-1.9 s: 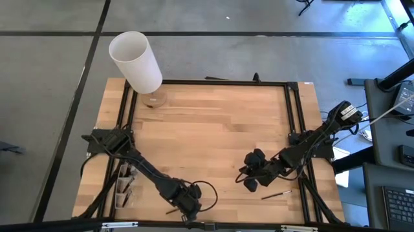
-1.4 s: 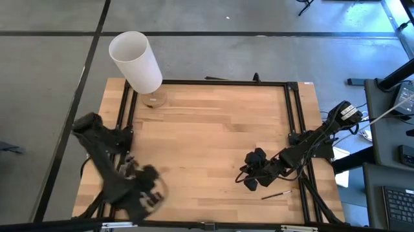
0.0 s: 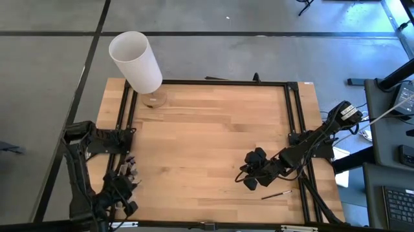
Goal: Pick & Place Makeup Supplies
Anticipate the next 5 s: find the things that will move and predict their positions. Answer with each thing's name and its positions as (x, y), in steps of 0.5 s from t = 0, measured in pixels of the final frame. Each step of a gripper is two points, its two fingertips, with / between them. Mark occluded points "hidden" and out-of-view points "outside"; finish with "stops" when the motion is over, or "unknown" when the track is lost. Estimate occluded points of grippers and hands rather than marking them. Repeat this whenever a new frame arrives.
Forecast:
black makeup brush: (131, 189) (131, 193) (129, 195) hidden hidden (125, 197) stops
black and silver makeup brush: (277, 195) (277, 195) (277, 195) (277, 195) (277, 195) (277, 195) (277, 195) (277, 195) (280, 189) (277, 189) (266, 187)
robot's left gripper: (135, 185)/(136, 185) (135, 188)/(135, 189) (133, 190)/(134, 192) (129, 189)/(132, 192) (150, 178)/(154, 183) (220, 163)/(221, 168) (213, 163)/(215, 168) (210, 164)/(212, 168) (205, 163)/(207, 168) (203, 161)/(206, 165) (208, 165)/(209, 169)
robot's right gripper: (240, 169)/(240, 169) (240, 169)/(240, 169) (240, 169)/(240, 169) (240, 169)/(240, 169) (235, 171)/(235, 171) (257, 161)/(257, 160) (280, 183)/(281, 180) (281, 195)/(281, 191) (286, 196)/(286, 192) (282, 194)/(282, 190) (273, 188)/(274, 187)

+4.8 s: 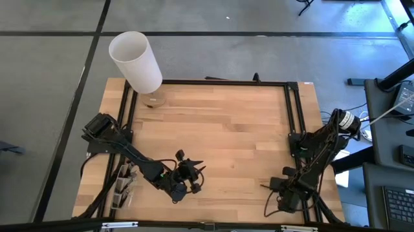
black and silver makeup brush: (275, 189) (253, 183) (230, 177) (219, 193) (220, 191) (219, 189) (222, 188) (221, 181) (215, 172) (207, 162) (200, 153)
robot's left gripper: (204, 161)/(206, 166) (223, 175)/(223, 179) (231, 183)/(230, 187) (226, 179)/(225, 182) (223, 186)/(221, 190) (222, 186)/(220, 190) (224, 185)/(222, 189) (218, 184)/(218, 184) (214, 161)/(214, 161) (202, 149)/(203, 149) (197, 154)/(198, 154)
robot's right gripper: (279, 190)/(279, 190) (260, 184)/(260, 184) (236, 182)/(236, 182) (235, 182)/(235, 182) (231, 171)/(231, 170) (250, 125)/(250, 124) (250, 124)/(250, 123) (251, 123)/(251, 123) (251, 121)/(252, 121) (235, 134)/(234, 131) (205, 153)/(203, 147)

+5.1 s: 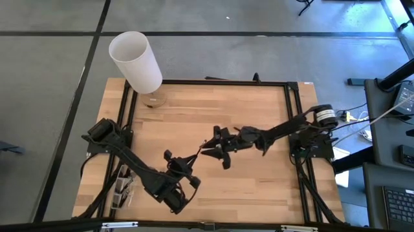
black and silver makeup brush: (198, 151) (198, 151) (197, 150) (169, 164) (144, 177) (142, 180) (141, 184) (144, 187) (153, 194) (161, 206) (168, 205)
robot's left gripper: (196, 155)/(197, 155) (196, 156)/(196, 157) (186, 160)/(188, 163) (158, 150)/(161, 156) (156, 145)/(158, 149) (156, 145)/(158, 148) (156, 144)/(157, 147) (150, 153)/(152, 156) (145, 169)/(147, 171) (154, 176)/(156, 179) (155, 179)/(157, 184)
robot's right gripper: (201, 153)/(200, 148) (196, 152)/(196, 149) (193, 152)/(193, 151) (162, 166)/(162, 165) (140, 178)/(139, 177) (138, 176)/(138, 174) (139, 175)/(138, 174) (143, 189)/(142, 188) (149, 196)/(148, 195) (160, 212)/(159, 211) (165, 198)/(165, 197)

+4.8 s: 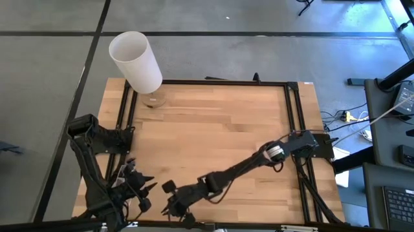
black and silver makeup brush: (166, 211) (172, 195) (181, 177) (188, 167) (189, 169) (189, 168) (164, 169) (139, 177) (134, 181) (133, 182) (139, 189)
robot's left gripper: (154, 178)/(157, 182) (165, 174)/(168, 180) (181, 175)/(183, 183) (176, 172)/(179, 181) (189, 165)/(192, 173) (192, 168)/(193, 169) (170, 165)/(171, 166) (139, 176)/(140, 177) (138, 176)/(138, 177) (137, 179)/(137, 180) (134, 177)/(136, 181)
robot's right gripper: (161, 212)/(160, 211) (175, 181)/(174, 179) (177, 185)/(176, 184) (187, 170)/(186, 169) (187, 170)/(186, 168) (187, 170)/(187, 169) (186, 164)/(185, 157) stops

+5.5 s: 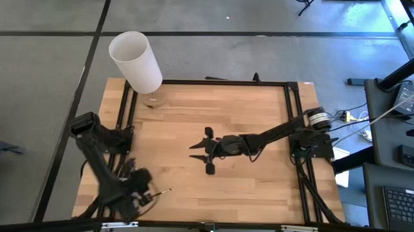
black and silver makeup brush: (157, 195) (154, 196) (154, 196) (153, 196) (148, 188) (140, 179) (131, 181) (133, 182) (130, 184) (128, 186) hidden
robot's left gripper: (145, 175)/(147, 180) (165, 188)/(167, 191) (165, 191)/(166, 194) (164, 191)/(164, 191) (160, 180)/(161, 181) (149, 169)/(150, 170) (137, 174)/(138, 175) (138, 174)/(139, 175) (135, 176)/(136, 177) (134, 174)/(136, 178) (148, 164)/(152, 169)
robot's right gripper: (188, 157)/(188, 149) (208, 142)/(209, 135) (210, 140)/(211, 133) (210, 140)/(211, 133) (210, 140)/(211, 133) (210, 140)/(211, 134) (210, 140)/(211, 134) (210, 140)/(211, 134) (210, 140)/(211, 134) (210, 140)/(211, 134) (206, 143)/(207, 136)

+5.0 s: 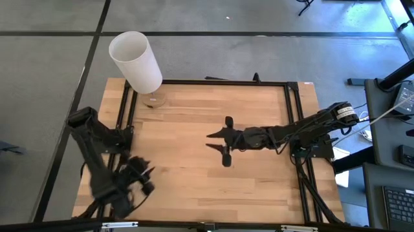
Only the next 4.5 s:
robot's left gripper: (148, 164)/(152, 169) (181, 136)/(183, 139) (207, 131)/(208, 133) (200, 127)/(200, 127) (181, 114)/(181, 115) (174, 111)/(174, 112) (168, 114)/(168, 115) (164, 116)/(164, 117) (164, 119)/(164, 120) (164, 119)/(164, 120)
robot's right gripper: (206, 143)/(207, 136) (215, 149)/(215, 148) (240, 140)/(240, 140) (252, 142)/(252, 142) (258, 133)/(258, 133) (258, 131)/(258, 131) (261, 134)/(261, 134) (260, 135)/(260, 135) (259, 133)/(259, 133) (259, 131)/(259, 131)

